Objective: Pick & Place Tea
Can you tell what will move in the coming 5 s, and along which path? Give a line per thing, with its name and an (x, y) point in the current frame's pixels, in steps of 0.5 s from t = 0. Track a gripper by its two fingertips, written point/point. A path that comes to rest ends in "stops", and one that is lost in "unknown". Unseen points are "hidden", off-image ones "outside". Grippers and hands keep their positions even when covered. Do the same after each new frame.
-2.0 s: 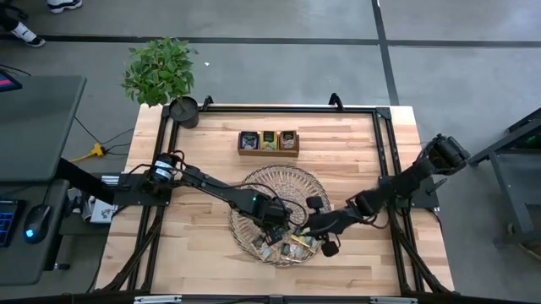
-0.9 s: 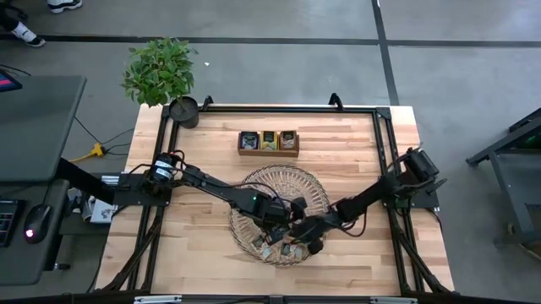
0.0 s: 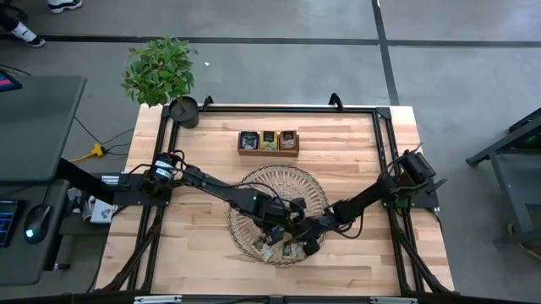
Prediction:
dark blue tea bag: (276, 232) (277, 230) (291, 220) (295, 219) (300, 217) (303, 215) (303, 213) (302, 216) (300, 217) stops
robot's left gripper: (270, 226)/(270, 226) (268, 223)/(268, 223) (270, 204)/(270, 204) (286, 199)/(286, 199) (296, 199)/(296, 199) (306, 193)/(306, 193) (307, 195)/(306, 196) (312, 195)/(307, 202) (313, 201)/(307, 208) (310, 207)/(305, 212) (306, 211)/(306, 211)
robot's right gripper: (286, 229)/(286, 229) (286, 227)/(286, 227) (297, 226)/(297, 226) (311, 217)/(311, 217) (314, 217)/(314, 217) (312, 215)/(312, 215) (312, 215)/(312, 215) (312, 219)/(312, 219) (308, 217)/(308, 217) stops

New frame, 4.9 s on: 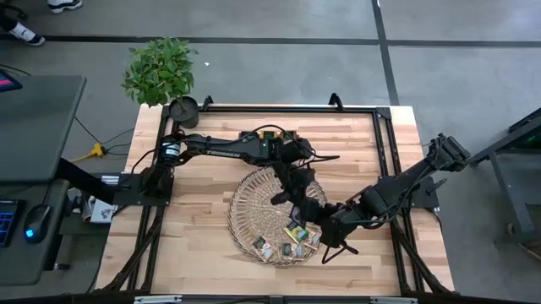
dark blue tea bag: (297, 216) (297, 216) (306, 205) (310, 196) (307, 186) (296, 172) (269, 152) (252, 136) (250, 132) (250, 135) (251, 139)
robot's left gripper: (307, 210)/(306, 211) (307, 210)/(307, 210) (311, 204)/(311, 204) (315, 191)/(315, 191) (313, 183)/(313, 183) (297, 167)/(297, 167) (266, 146)/(266, 146) (247, 134)/(247, 134) (248, 130)/(248, 130) (247, 131)/(247, 131) (245, 135)/(246, 136)
robot's right gripper: (308, 216)/(308, 216) (306, 216)/(305, 216) (310, 208)/(306, 200) (328, 184)/(330, 172) (346, 183)/(349, 172) (349, 189)/(352, 178) (338, 183)/(342, 173) (331, 177)/(335, 167) (329, 175)/(334, 165) stops

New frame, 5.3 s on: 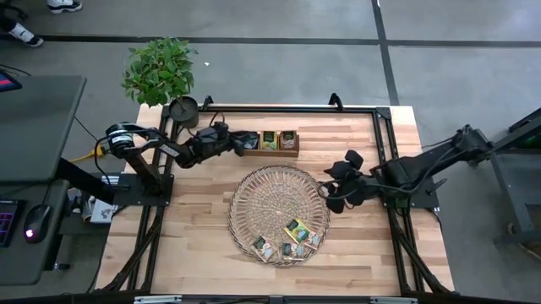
robot's left gripper: (245, 132)/(249, 134) (247, 128)/(252, 132) (247, 132)/(250, 134) (248, 130)/(249, 130) (244, 130)/(245, 130) (251, 130)/(254, 131) (256, 121)/(262, 124) (272, 147)/(276, 151) (270, 199)/(274, 204) (271, 222)/(275, 228) (284, 231)/(286, 238)
robot's right gripper: (320, 181)/(325, 171) (315, 187)/(320, 178) (314, 184)/(319, 174) (315, 182)/(318, 171) (318, 184)/(320, 174) (321, 186)/(322, 175) (324, 182)/(325, 172) (319, 182)/(319, 171) (309, 191)/(307, 181) (307, 210)/(307, 206) (312, 221)/(312, 221)

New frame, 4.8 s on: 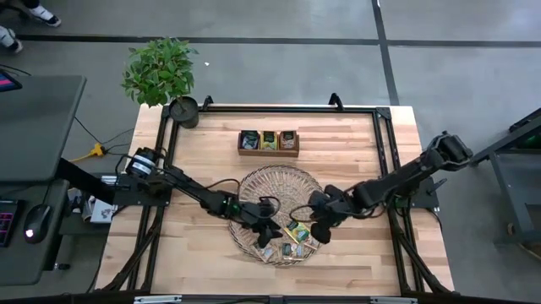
robot's left gripper: (281, 229)/(283, 236) (288, 228)/(290, 236) (287, 224)/(290, 231) (286, 223)/(289, 230) (282, 219)/(287, 224) (279, 216)/(285, 219) (283, 220)/(289, 223) (289, 228)/(294, 231) (284, 232)/(289, 236) (286, 231)/(289, 232) (287, 232)/(288, 232)
robot's right gripper: (310, 217)/(310, 216) (311, 230)/(311, 230) (307, 231)/(307, 231) (307, 235)/(307, 235) stops

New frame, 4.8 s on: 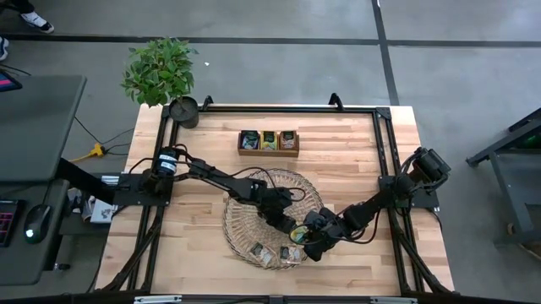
yellow tea bag: (298, 232) (298, 232) (298, 234) (288, 206) (279, 178) (270, 149) (268, 145) (267, 141) stops
robot's left gripper: (287, 231)/(288, 232) (287, 232)/(287, 232) (289, 230)/(289, 230) (285, 217)/(285, 217) (275, 187)/(275, 187) (266, 154)/(266, 154) (259, 133)/(259, 133) (260, 138)/(260, 138) stops
robot's right gripper: (306, 236)/(306, 236) (306, 236)/(306, 236) (305, 225)/(305, 225) (313, 209)/(313, 209) stops

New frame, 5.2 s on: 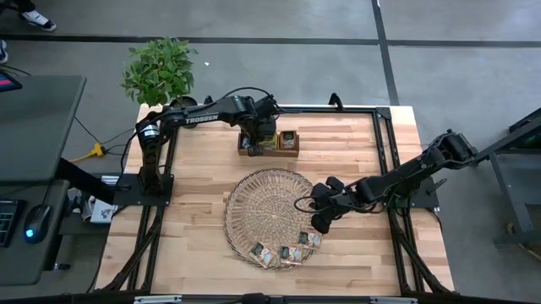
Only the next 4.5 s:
robot's left gripper: (261, 139)/(261, 139) (264, 134)/(265, 139) (268, 144)/(269, 145) (278, 181)/(278, 181) (293, 224)/(293, 224) (291, 233)/(291, 233) (292, 237)/(292, 237) (300, 232)/(300, 232) stops
robot's right gripper: (310, 206)/(310, 206) (310, 206)/(310, 206) (311, 210)/(311, 210) (321, 223)/(321, 223) (319, 235)/(319, 235) (318, 249)/(318, 249) (320, 244)/(320, 244) (319, 241)/(319, 241) stops

